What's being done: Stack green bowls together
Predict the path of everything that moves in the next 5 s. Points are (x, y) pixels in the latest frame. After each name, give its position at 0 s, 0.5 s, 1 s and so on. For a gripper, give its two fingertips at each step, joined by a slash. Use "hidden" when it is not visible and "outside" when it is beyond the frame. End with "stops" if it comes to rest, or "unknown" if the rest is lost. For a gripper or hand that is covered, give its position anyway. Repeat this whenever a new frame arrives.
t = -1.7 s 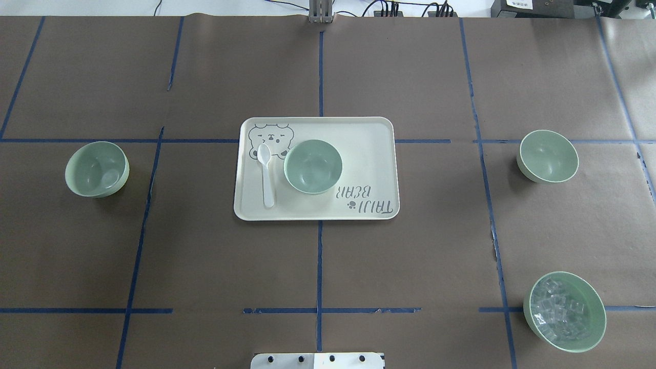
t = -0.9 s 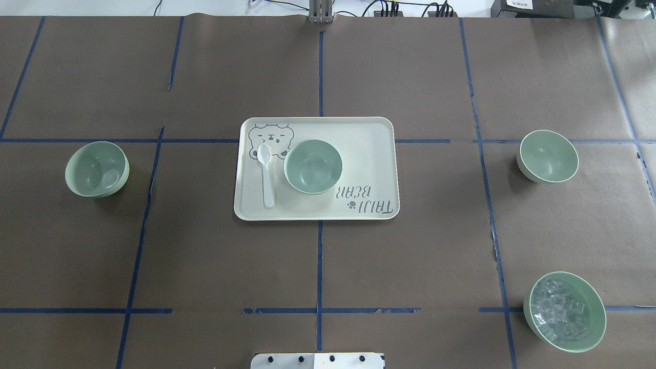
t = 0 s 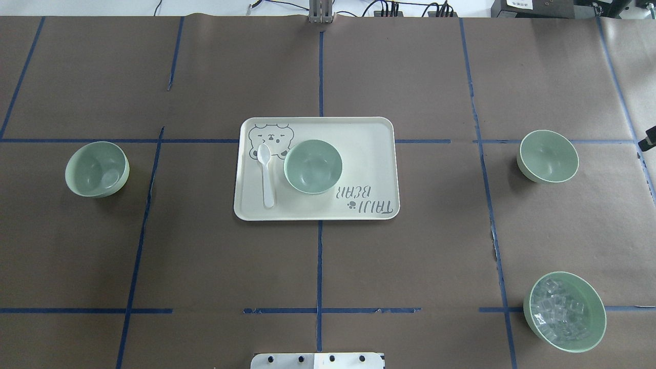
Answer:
pale green bowl: (547, 157) (547, 157) (547, 157) (547, 157) (547, 157) (512, 154) (431, 147) (353, 142) (315, 152) (311, 157) (310, 157)
robot's right gripper: (644, 148)/outside (596, 152)/(633, 153) (574, 152)/(610, 153) (565, 153)/(598, 155) (558, 160)/(586, 161) (555, 165)/(558, 165) (501, 144)/(502, 145) (375, 153)/(377, 154) (341, 168)/(343, 168) stops

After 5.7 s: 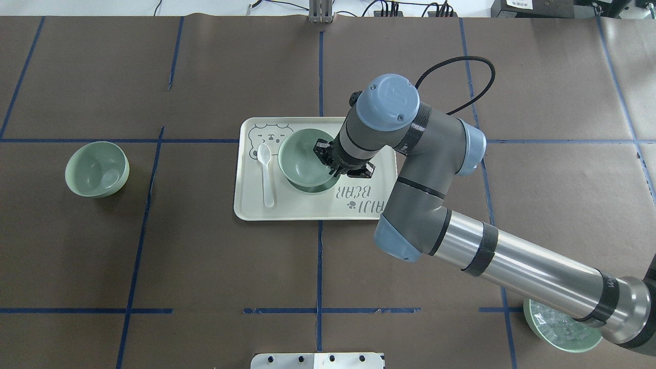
pale green bowl: (97, 169) (97, 169) (97, 169) (97, 169) (97, 169) (101, 168) (140, 152) (214, 136) (293, 157) (307, 156) (309, 155)
robot's left gripper: outside outside outside (22, 153)/(58, 155) (52, 166)/(87, 169) (74, 174)/(90, 175) (113, 159)/(116, 159) (207, 141)/(209, 141) (266, 166)/(268, 166) (280, 166)/(282, 165) (280, 163)/(282, 162)
robot's right gripper: (334, 171)/(336, 172) (327, 169)/(339, 175) (332, 131)/(367, 152) (408, 113)/(443, 133) (419, 113)/(454, 133) (419, 113)/(454, 132) (429, 115)/(465, 132) (466, 117)/(502, 131) (472, 119)/(508, 132) stops

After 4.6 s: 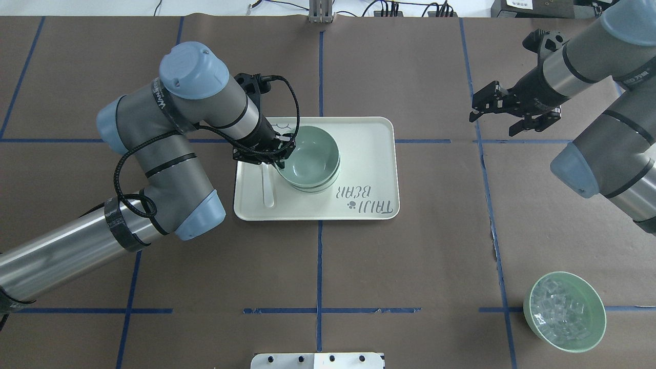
robot's left gripper: (280, 165)/(282, 165) (280, 162)/(282, 162) (281, 163)/(283, 162) (283, 165)/(285, 165) (272, 157)/(299, 153) (198, 128)/(235, 127) (39, 104)/(77, 118) outside outside outside outside
robot's right gripper: (472, 119)/(508, 132) (472, 119)/(508, 132) (472, 119)/(508, 132) (472, 120)/(508, 132) (473, 120)/(509, 132) (511, 108)/(548, 116) (609, 90)/(646, 89) outside outside outside outside

